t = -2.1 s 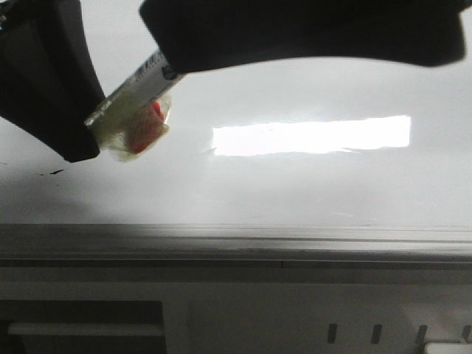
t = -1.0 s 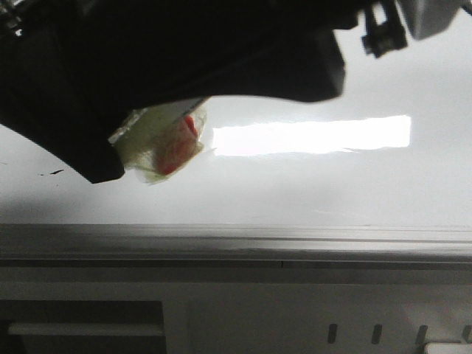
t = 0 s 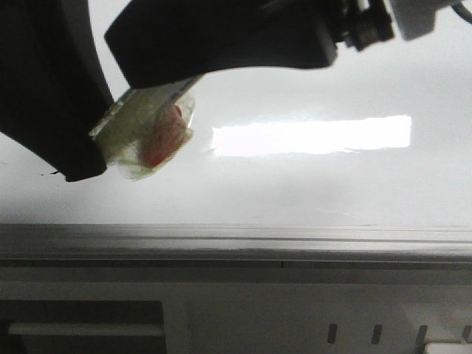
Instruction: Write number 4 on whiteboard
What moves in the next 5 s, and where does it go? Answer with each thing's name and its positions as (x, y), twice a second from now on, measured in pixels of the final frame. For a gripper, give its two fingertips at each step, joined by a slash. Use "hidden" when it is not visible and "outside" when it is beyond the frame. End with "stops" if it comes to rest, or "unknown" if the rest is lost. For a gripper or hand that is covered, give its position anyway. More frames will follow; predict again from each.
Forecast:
white marker with taped red magnet: (145, 108) (145, 103) (144, 75) (161, 75) (183, 84) (205, 92) (258, 82) (295, 72) (305, 63) (310, 63) (287, 91)
left gripper: (87, 174)/(108, 118) (91, 164)/(106, 115) (96, 131)/(108, 85) (104, 95)/(110, 55) (112, 61)/(110, 28) (120, 26)/(111, 0) outside outside outside outside outside
right gripper: (120, 63)/(151, 48) (97, 78)/(136, 57) (102, 84)/(136, 56) (133, 88)/(162, 62) (169, 92)/(193, 70) (204, 96)/(225, 77) (257, 82)/(275, 67) (294, 70)/(310, 57) (305, 62)/(322, 48) (310, 62)/(324, 46) (287, 91)/(306, 71)

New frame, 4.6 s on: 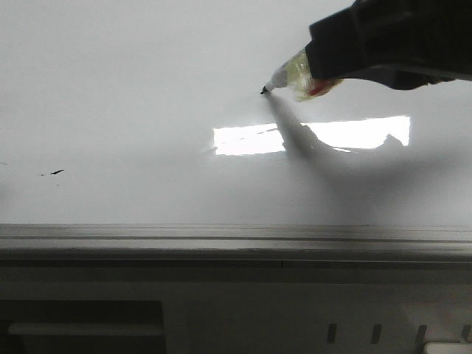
white marker with taped red magnet: (310, 63) (281, 98) (289, 107) (341, 85) (370, 74) (334, 69) (313, 66) (314, 67) (312, 87) (299, 137) (264, 28)
right gripper: (310, 62)/(324, 46) (281, 99)/(301, 78) (288, 108)/(309, 87) (338, 84)/(356, 69) (372, 72)/(391, 59) (334, 67)/(352, 53) (311, 64)/(328, 49) (312, 65)/(329, 50) (311, 85)/(329, 68) (300, 135)/(323, 115) (279, 27)/(299, 13)

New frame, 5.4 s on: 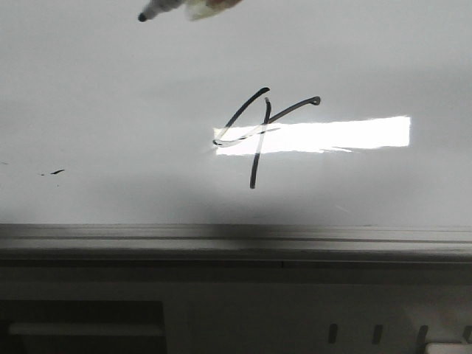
white marker with taped red magnet: (206, 0) (147, 0) (124, 0) (100, 0) (100, 0) (118, 0) (103, 59) (94, 106) (120, 97) (124, 101) (125, 99)
left gripper: outside outside outside (50, 35)/(41, 7) (72, 36)/(60, 10) (108, 38)/(92, 15) (109, 100)/(89, 92) (105, 135)/(83, 128) (134, 122)/(110, 124) (144, 128)/(118, 129) (148, 127)/(120, 130)

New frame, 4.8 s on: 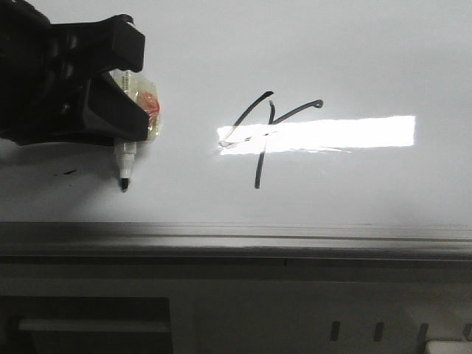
white marker with taped red magnet: (125, 102) (126, 94) (125, 96) (123, 100) (117, 107) (110, 114) stops
left gripper: (145, 128)/(119, 129) (153, 126)/(122, 131) (174, 116)/(120, 132) (136, 92)/(67, 114) (82, 47)/(35, 72) (30, 0)/(18, 25) outside outside outside outside outside

